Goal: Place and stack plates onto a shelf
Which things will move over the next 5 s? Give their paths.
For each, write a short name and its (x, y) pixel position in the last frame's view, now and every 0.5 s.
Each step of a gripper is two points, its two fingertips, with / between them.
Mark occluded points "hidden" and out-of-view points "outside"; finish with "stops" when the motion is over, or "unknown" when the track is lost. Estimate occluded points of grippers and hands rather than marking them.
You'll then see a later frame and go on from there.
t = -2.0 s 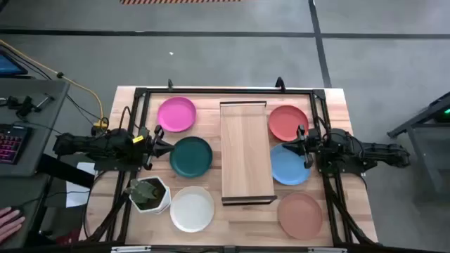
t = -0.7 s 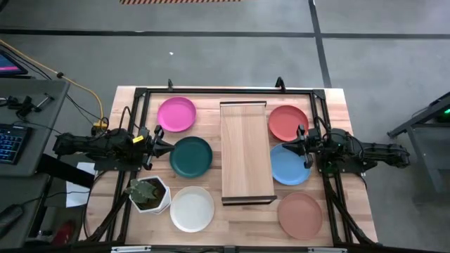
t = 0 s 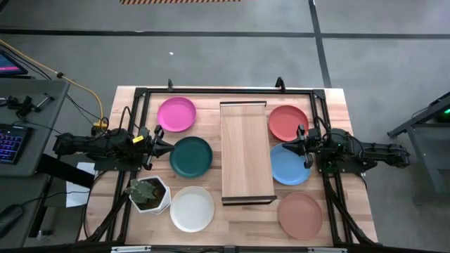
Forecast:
robot's left gripper: (175, 148)/(175, 148) (175, 148)/(175, 148) (175, 148)/(175, 148) (175, 148)/(175, 148) (175, 148)/(175, 148) (175, 148)/(175, 148) (175, 148)/(175, 148) (175, 148)/(175, 148) (170, 129)/(170, 129) (186, 111)/(188, 113) (190, 112)/(192, 115)
robot's right gripper: (283, 146)/(283, 146) (283, 146)/(283, 146) (283, 146)/(283, 146) (283, 146)/(283, 146) (283, 146)/(283, 146) (283, 146)/(283, 146) (283, 142)/(283, 142) (297, 115)/(297, 115) (295, 116)/(295, 116) (292, 112)/(292, 112) (284, 116)/(285, 116)

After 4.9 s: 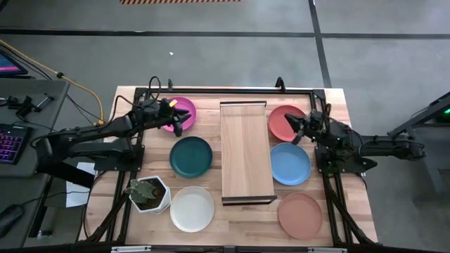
red plate: (288, 123) (288, 123) (288, 123) (289, 122) (290, 122) (290, 117) (282, 102) (262, 113) (251, 152) (250, 167) (249, 171)
robot's right gripper: (284, 115)/(285, 115) (284, 132)/(288, 130) (279, 138)/(285, 135) (276, 140)/(281, 137) (279, 139)/(282, 137) (280, 131)/(280, 131) (279, 106)/(279, 106) (259, 138)/(259, 138) (251, 188)/(251, 188) (252, 189)/(252, 189) (250, 197)/(250, 197)

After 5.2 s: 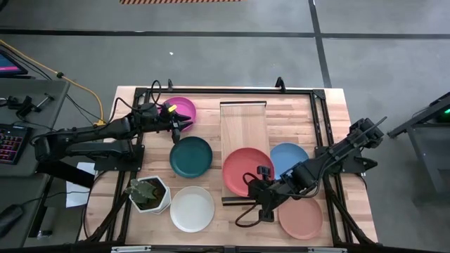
robot's right gripper: (250, 198)/(250, 198) (250, 199)/(250, 198) (250, 201)/(250, 196) (247, 198)/(247, 191) (263, 156)/(266, 150) (282, 130)/(287, 126) (267, 124)/(269, 118) (262, 120)/(264, 115) (262, 121)/(264, 115) (259, 123)/(261, 118) (257, 122)/(259, 117)

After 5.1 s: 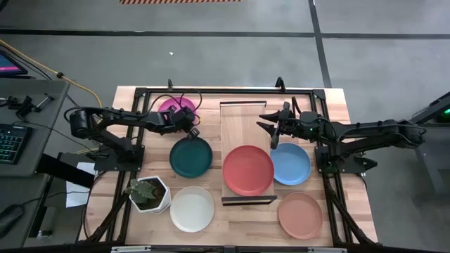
magenta plate: (176, 114) (176, 113) (175, 112) (176, 106) (177, 99) (178, 92) (213, 96) (233, 114) (238, 121) (239, 123) (241, 124)
robot's left gripper: (189, 120)/(192, 123) (189, 122)/(192, 125) (188, 121)/(191, 124) (187, 120)/(187, 120) (185, 116)/(185, 116) (191, 110)/(191, 110) (215, 113)/(215, 113) (227, 137)/(227, 137) (227, 144)/(227, 144) stops

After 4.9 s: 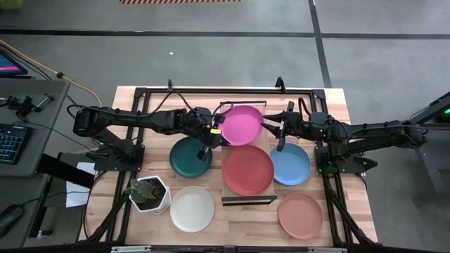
robot's left gripper: (229, 145)/(229, 145) (232, 142)/(232, 142) (235, 142)/(235, 143) (235, 143)/(235, 144) (235, 142)/(235, 144) (236, 139)/(234, 145) (229, 131)/(228, 139) (215, 133)/(215, 141) (206, 125)/(207, 133) (202, 123)/(203, 131) (202, 123)/(203, 131)
robot's right gripper: (261, 123)/(263, 117) (261, 123)/(263, 118) (261, 124)/(263, 118) (261, 124)/(263, 118) (261, 124)/(263, 118) (261, 124)/(263, 118) (261, 124)/(263, 118) (261, 124)/(263, 119) (261, 124)/(263, 119) (261, 124)/(263, 119) (264, 110)/(268, 107)

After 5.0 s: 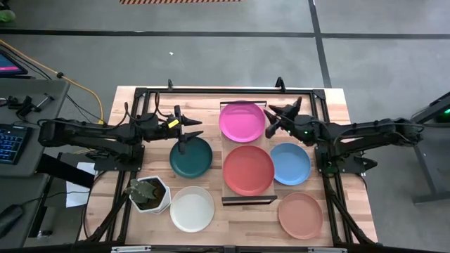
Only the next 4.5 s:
robot's right gripper: (264, 110)/(268, 107) (258, 112)/(261, 108) (254, 122)/(256, 118) (256, 126)/(258, 122) (247, 119)/(248, 117) (239, 123)/(239, 123) (241, 125)/(241, 125) (241, 126)/(241, 126) (242, 122)/(242, 122) (267, 117)/(267, 117)

